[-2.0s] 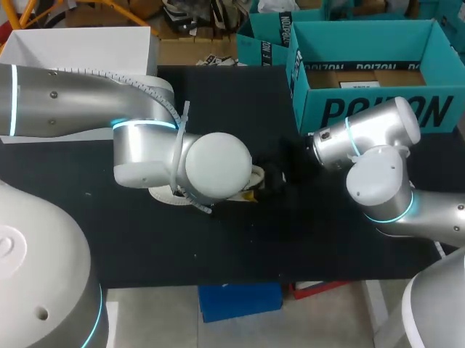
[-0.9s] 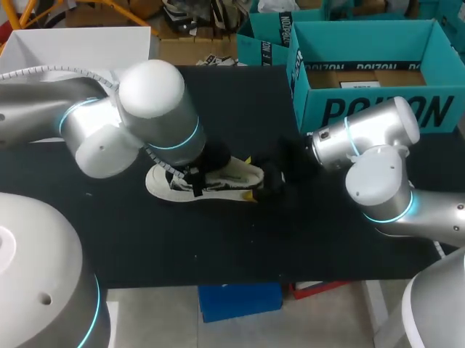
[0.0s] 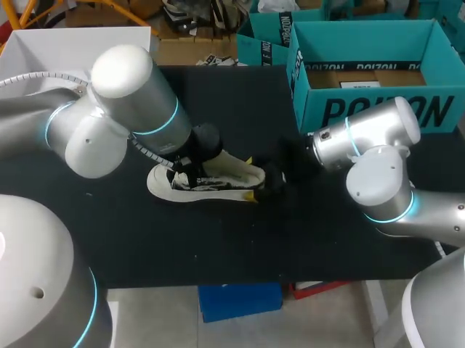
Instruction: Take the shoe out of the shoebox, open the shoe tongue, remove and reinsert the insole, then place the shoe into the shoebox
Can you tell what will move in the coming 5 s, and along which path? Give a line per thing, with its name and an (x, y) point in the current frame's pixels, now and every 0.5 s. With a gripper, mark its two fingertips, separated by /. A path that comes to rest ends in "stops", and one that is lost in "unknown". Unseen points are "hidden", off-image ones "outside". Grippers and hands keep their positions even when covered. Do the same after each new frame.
blue and white insole: (211, 180) (214, 174) (214, 175) (214, 177) (214, 178) (214, 180) (215, 179) (217, 176) (226, 165) (239, 143) (245, 123)
robot's left gripper: (205, 180)/(205, 181) (202, 175)/(202, 176) (205, 174)/(206, 181) (234, 166)/(235, 177) (245, 174)/(245, 186) (247, 172)/(248, 184) (248, 175)/(248, 180) (247, 174)/(247, 175) (247, 159)/(247, 159) (257, 127)/(257, 128) (248, 96)/(248, 97)

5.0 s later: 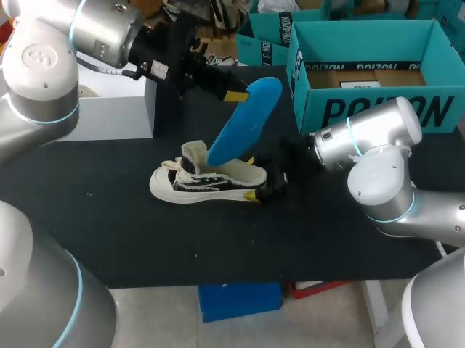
blue and white insole: (245, 123) (240, 123) (242, 115) (251, 109) (254, 106) (251, 98) stops
robot's left gripper: (248, 96)/(248, 97) (242, 97)/(242, 97) (238, 83)/(238, 83) (235, 70)/(235, 70) (232, 65)/(232, 65) (228, 56)/(228, 56) stops
robot's right gripper: (243, 196)/(243, 173) (243, 196)/(243, 173) (243, 196)/(243, 173) (243, 196)/(243, 173) (243, 196)/(243, 173) (243, 196)/(243, 173) (243, 196)/(243, 173) (255, 195)/(254, 167) (269, 185)/(266, 157) (267, 177)/(264, 149) (261, 172)/(257, 144)

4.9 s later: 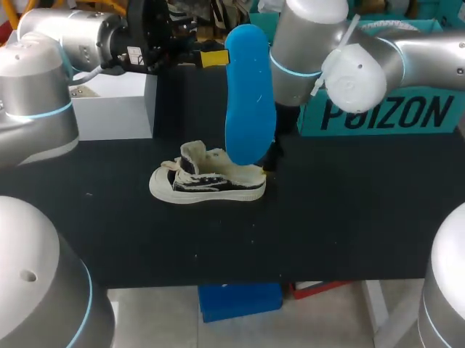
robot's right gripper: (262, 173)/(259, 145) (254, 171)/(251, 144) (250, 172)/(247, 144) (255, 174)/(253, 146) (266, 180)/(264, 151) (271, 185)/(270, 157) (271, 190)/(270, 162) (275, 187)/(274, 159) (272, 172)/(270, 144) (252, 172)/(250, 145) (231, 172)/(228, 146)

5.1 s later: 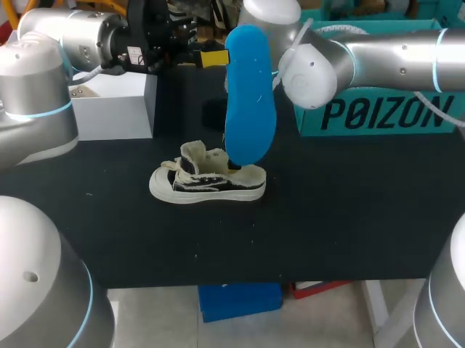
black and white canvas sneaker: (208, 178) (208, 178) (208, 178) (208, 178) (226, 155) (240, 142) (240, 146) (236, 158) (237, 168) stops
robot's right gripper: (227, 173)/(225, 147) (217, 179)/(214, 154) (215, 170)/(215, 164) (215, 168)/(215, 167) (236, 141)/(236, 141) (250, 131)/(250, 131) (250, 136)/(251, 136) (245, 156)/(246, 156) (249, 169)/(249, 169) (242, 159)/(266, 162) (250, 137)/(285, 146)

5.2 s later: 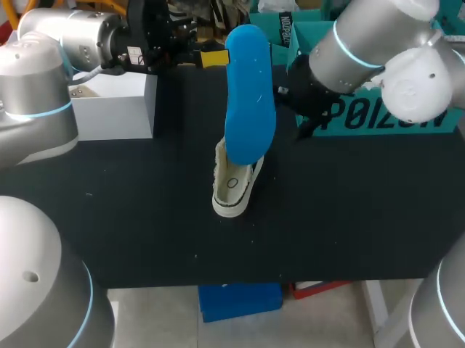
blue and white insole: (250, 96) (250, 96) (250, 96) (250, 96) (250, 96) (250, 96) (249, 99) (241, 109) (223, 125) (220, 123) (221, 146)
robot's left gripper: (229, 55)/(228, 55) (229, 55)/(228, 55) (229, 55)/(228, 55) (229, 55)/(228, 55) (229, 55)/(228, 55) (229, 55)/(228, 55) (229, 56)/(228, 56) (225, 93)/(224, 94) (215, 120)/(215, 120) (214, 122)/(214, 123) (211, 164)/(211, 165)
robot's right gripper: (256, 126)/(290, 137) (265, 110)/(293, 128) (267, 106)/(291, 126) (274, 101)/(290, 126) (277, 96)/(286, 124) stops

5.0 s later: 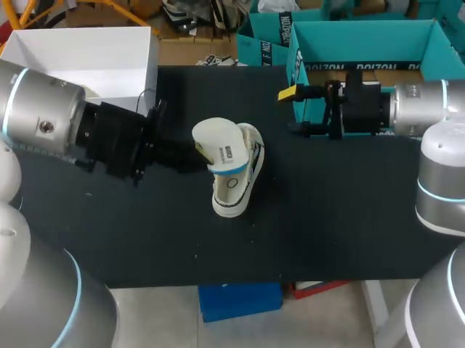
blue and white insole: (221, 146) (213, 163) (212, 172) (212, 178) (210, 182) (213, 168) (220, 158) (227, 147) stops
robot's left gripper: (211, 164)/(211, 165) (204, 198)/(203, 198) (206, 206)/(206, 206) (210, 222)/(209, 222) (204, 224)/(203, 224) (210, 202)/(210, 202) (218, 186)/(218, 186) (220, 181)/(220, 181) stops
robot's right gripper: (279, 98)/(285, 125) (279, 98)/(285, 125) (279, 98)/(285, 125) (279, 98)/(285, 125) (279, 98)/(285, 125) (279, 98)/(285, 125) (279, 98)/(285, 125) (279, 98)/(285, 125) (274, 104)/(280, 129) (259, 115)/(266, 134) (255, 119)/(262, 138)

